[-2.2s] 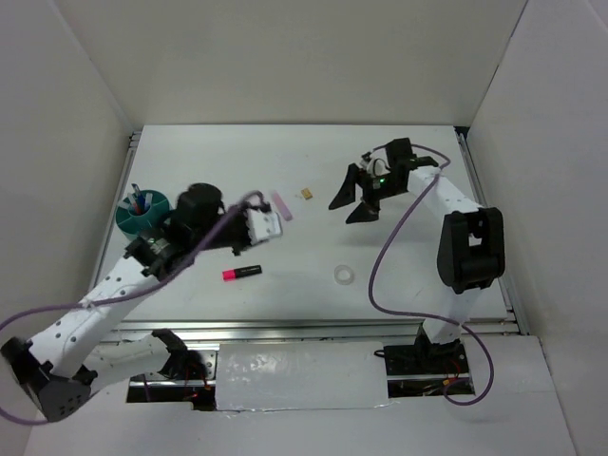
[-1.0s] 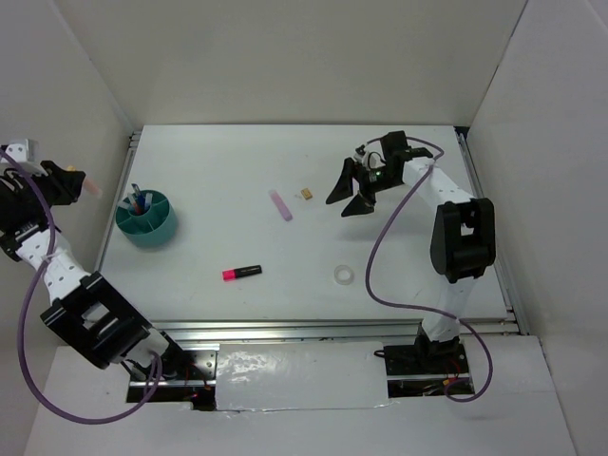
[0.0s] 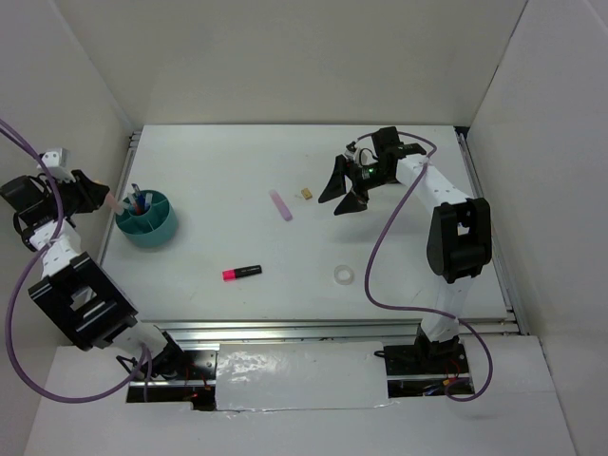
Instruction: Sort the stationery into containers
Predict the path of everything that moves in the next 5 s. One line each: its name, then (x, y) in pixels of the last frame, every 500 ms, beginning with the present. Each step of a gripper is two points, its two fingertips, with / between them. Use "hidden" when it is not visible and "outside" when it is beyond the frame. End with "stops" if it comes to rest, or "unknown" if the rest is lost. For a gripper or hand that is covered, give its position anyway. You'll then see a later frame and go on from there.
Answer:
orange highlighter: (108, 197) (116, 206) (121, 217) hidden hidden (123, 218) stops
lilac highlighter: (281, 205) (281, 205) (281, 205) (281, 205) (281, 205) (281, 205) (280, 205) (277, 212) (280, 230) (295, 240) (305, 251)
robot's left gripper: (100, 187)/(106, 187) (105, 194)/(113, 193) (95, 184)/(113, 183) (123, 163)/(144, 169) (241, 159)/(266, 172) (264, 190)/(284, 189) (264, 201)/(284, 199) (272, 205)/(280, 204) (280, 225)/(288, 223) (295, 234)/(301, 231) (307, 247)/(314, 245)
robot's right gripper: (320, 201)/(334, 212) (320, 201)/(335, 213) (325, 200)/(343, 209) (366, 158)/(389, 164) (351, 181)/(373, 187) (360, 189)/(381, 196) (360, 192)/(381, 199) (354, 208)/(376, 206) (355, 235)/(372, 212) (316, 265)/(314, 243) (310, 268)/(304, 248)

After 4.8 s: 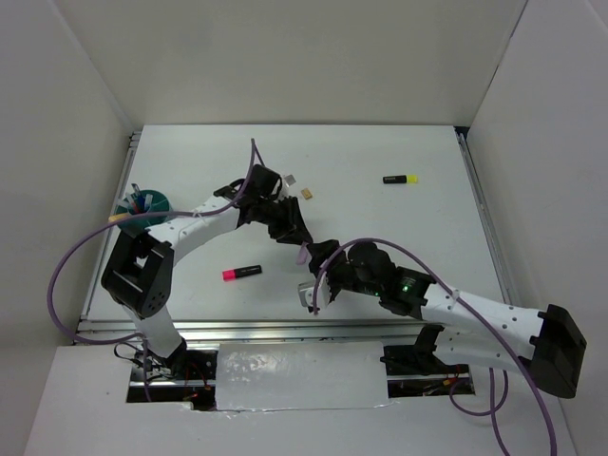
lilac highlighter: (304, 250) (307, 254) (308, 258) (311, 237) (308, 227) (292, 242) (287, 247) (287, 247) (194, 198) (102, 194) (90, 201)
robot's left gripper: (305, 243)/(311, 241) (309, 249)/(315, 247) (313, 251)/(320, 249) (268, 199)/(284, 189) (253, 199)/(257, 220) (280, 230)/(277, 251) (287, 231)/(286, 245) (289, 233)/(288, 240) (189, 174)/(192, 176) (72, 173)/(78, 173) (74, 185)/(80, 184)
robot's right gripper: (311, 268)/(306, 246) (312, 268)/(304, 250) (309, 261)/(304, 252) (309, 248)/(308, 242) (299, 233)/(301, 225) (282, 242)/(284, 234) (277, 249)/(279, 241) (277, 247)/(279, 240) (316, 208)/(336, 187) (340, 194)/(361, 182) (338, 180)/(360, 171)

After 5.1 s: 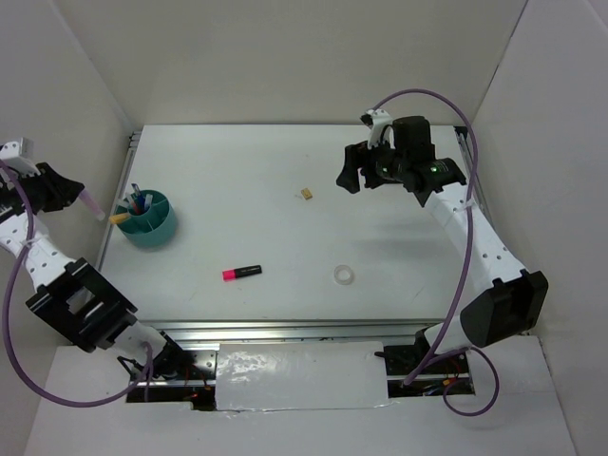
lilac highlighter: (90, 202) (113, 198) (119, 202) (124, 202) (124, 209) (124, 210) (124, 210) (124, 210) hidden hidden hidden
robot's left gripper: (74, 185)/(81, 184) (99, 180)/(104, 179) (105, 183)/(110, 183) (107, 186)/(115, 185) (104, 185)/(111, 184) (178, 168)/(191, 181) (234, 250)/(238, 266) (220, 245)/(227, 261) (170, 171)/(195, 193) (171, 185)/(193, 203) (167, 188)/(190, 205)
robot's right gripper: (338, 180)/(361, 171) (344, 187)/(366, 179) (344, 187)/(365, 179) (340, 189)/(362, 181) (339, 194)/(361, 185) (341, 209)/(362, 199) (351, 223)/(372, 213) (326, 248)/(342, 229) (253, 271)/(257, 248) (249, 278)/(250, 259) (250, 276)/(250, 270)

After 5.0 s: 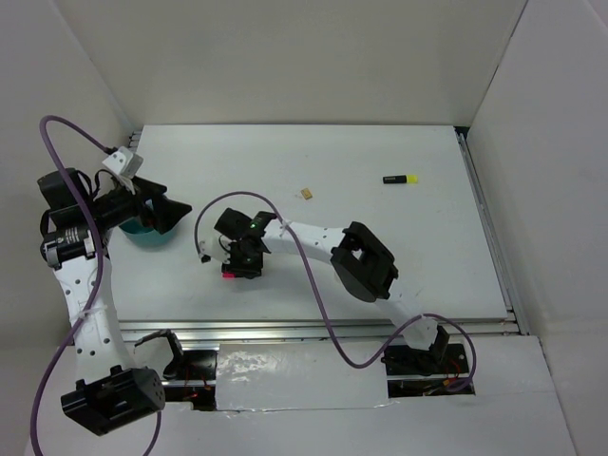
black highlighter with pink cap: (241, 273) (280, 225) (271, 208) (265, 201) (262, 201) (223, 190) (112, 152) (130, 159) (146, 169) (143, 177) (145, 184)
robot's left gripper: (167, 188)/(190, 205) (181, 189)/(199, 201) (236, 190)/(253, 192) (237, 183)/(251, 180) (251, 190)/(258, 188) (227, 179)/(230, 178) (90, 144)/(94, 142) (121, 145)/(125, 145) (142, 157)/(146, 158) (140, 166)/(144, 166) (144, 170)/(148, 171)
robot's right gripper: (250, 277)/(250, 269) (283, 247)/(286, 240) (275, 208)/(281, 202) (268, 213)/(274, 206) (266, 212)/(272, 205) (262, 216)/(278, 198) (293, 201)/(311, 187) (300, 207)/(317, 194) stops

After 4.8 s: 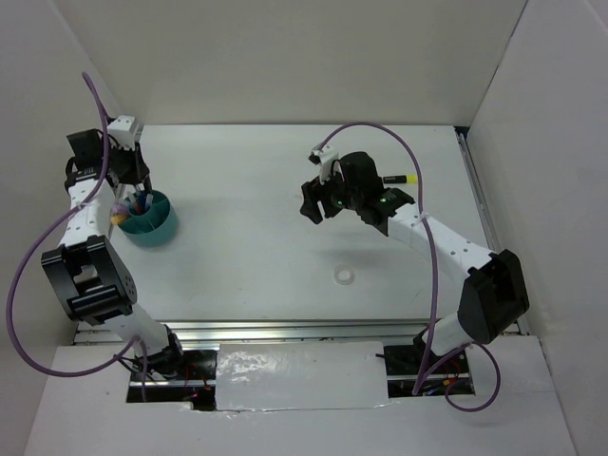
black highlighter with pink cap: (145, 179) (144, 194) (143, 199) (143, 199) (143, 199) (143, 199) (143, 199) hidden (143, 199) stops
black highlighter with yellow cap: (400, 179) (400, 179) (400, 179) (400, 179) (400, 179) (392, 186) (388, 192) (374, 198) (340, 220) (316, 237) (305, 245)
robot's left gripper: (142, 169)/(147, 169) (143, 169)/(156, 170) (147, 150)/(166, 155) (169, 155)/(188, 161) (171, 157)/(190, 163) (170, 160)/(189, 167) (171, 163)/(190, 170) (185, 168)/(201, 180) (272, 221)/(272, 245) (299, 251)/(292, 268) (307, 249)/(300, 263)
robot's right gripper: (302, 210)/(318, 196) (308, 201)/(326, 190) (366, 161)/(387, 164) (401, 159)/(418, 163) (390, 170)/(405, 174) (379, 184)/(394, 185) (380, 193)/(393, 191) (374, 197)/(380, 195) (322, 210)/(328, 211) (301, 235)/(308, 237) (298, 241)/(306, 244)

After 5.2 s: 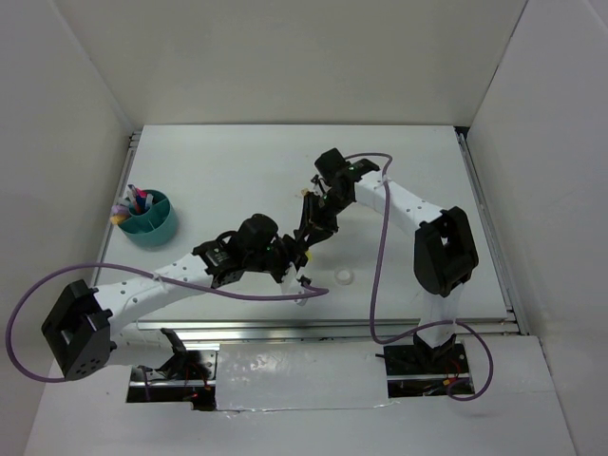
black highlighter with yellow cap: (304, 246) (303, 248) (268, 234) (184, 173) (157, 166) (144, 156) (149, 155) (144, 162) (148, 177) (148, 183) (146, 197)
robot's left gripper: (308, 249)/(302, 261) (308, 251)/(306, 257) (292, 233)/(292, 240) (178, 161)/(183, 164) (151, 152)/(157, 154) (139, 145)/(145, 147) (150, 143)/(155, 145) (143, 151)/(148, 153) (148, 169)/(152, 171) (149, 173)/(154, 176) (140, 162)/(153, 168)
robot's right gripper: (297, 243)/(305, 246) (294, 245)/(302, 248) (337, 195)/(348, 204) (346, 187)/(364, 194) (362, 188)/(384, 187) (380, 199)/(407, 191) (379, 189)/(406, 179) (377, 184)/(404, 173) stops

